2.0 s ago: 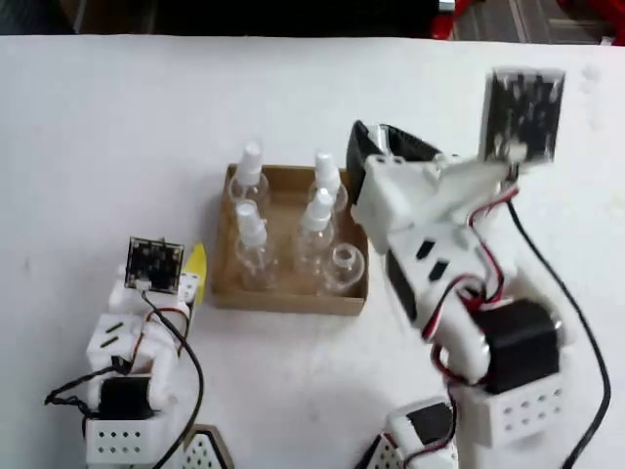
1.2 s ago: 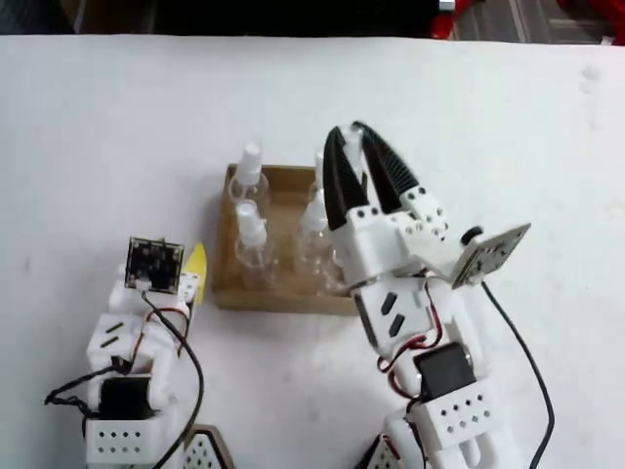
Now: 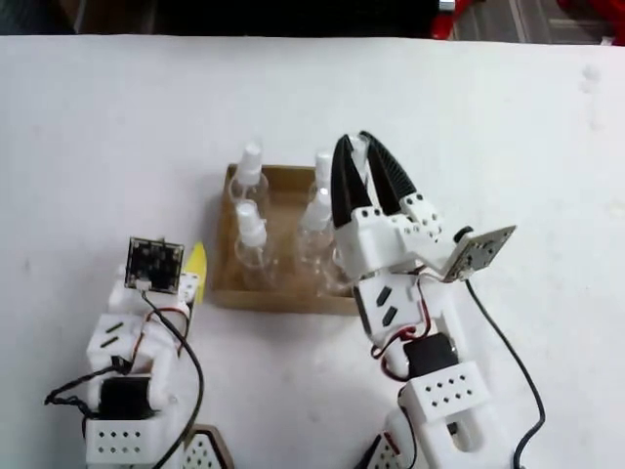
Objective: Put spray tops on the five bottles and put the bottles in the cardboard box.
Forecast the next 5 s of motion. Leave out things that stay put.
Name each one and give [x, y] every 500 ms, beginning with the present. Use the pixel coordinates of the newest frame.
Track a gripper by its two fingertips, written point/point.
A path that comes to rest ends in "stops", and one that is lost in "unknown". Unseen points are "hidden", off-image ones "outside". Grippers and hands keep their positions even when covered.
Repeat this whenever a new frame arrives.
white spray top: [358, 159] [359, 166] [364, 191] [348, 210] [352, 231] [352, 237] stops
left gripper: [172, 246]/[200, 242] [172, 246]/[200, 242] [172, 246]/[200, 242] [172, 246]/[200, 242] [172, 246]/[200, 242] [172, 246]/[200, 242] [171, 246]/[194, 243] [162, 245]/[177, 244] [128, 243]/[136, 246] [129, 260]/[138, 263] [161, 279]/[169, 281]
right gripper: [346, 135]/[362, 132] [347, 141]/[363, 138] [350, 165]/[369, 159] [330, 187]/[351, 178] [327, 205]/[356, 195] [342, 202]/[370, 184] [374, 205]/[402, 191] [402, 213]/[430, 206] [406, 247]/[434, 240] [431, 319]/[461, 307] [401, 308]/[428, 301]

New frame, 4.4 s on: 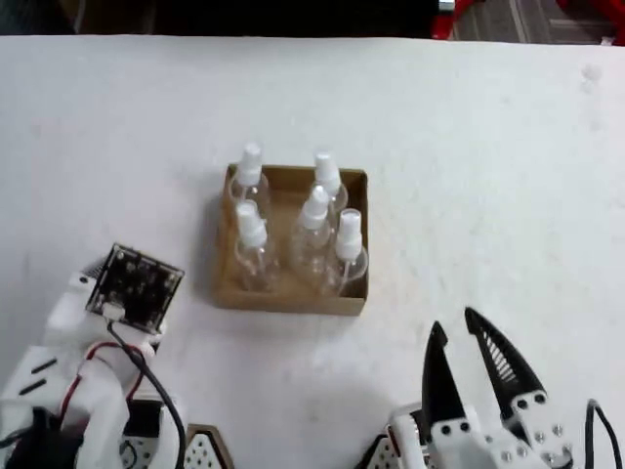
left gripper: [123, 256]/[132, 260] [155, 275]/[163, 278] [180, 292]/[188, 294] [181, 301]/[189, 304] [182, 311]/[189, 314] stops
right gripper: [436, 321]/[468, 308] [407, 311]/[435, 302] [385, 304]/[410, 300] [398, 313]/[420, 310] [411, 321]/[430, 320] stops

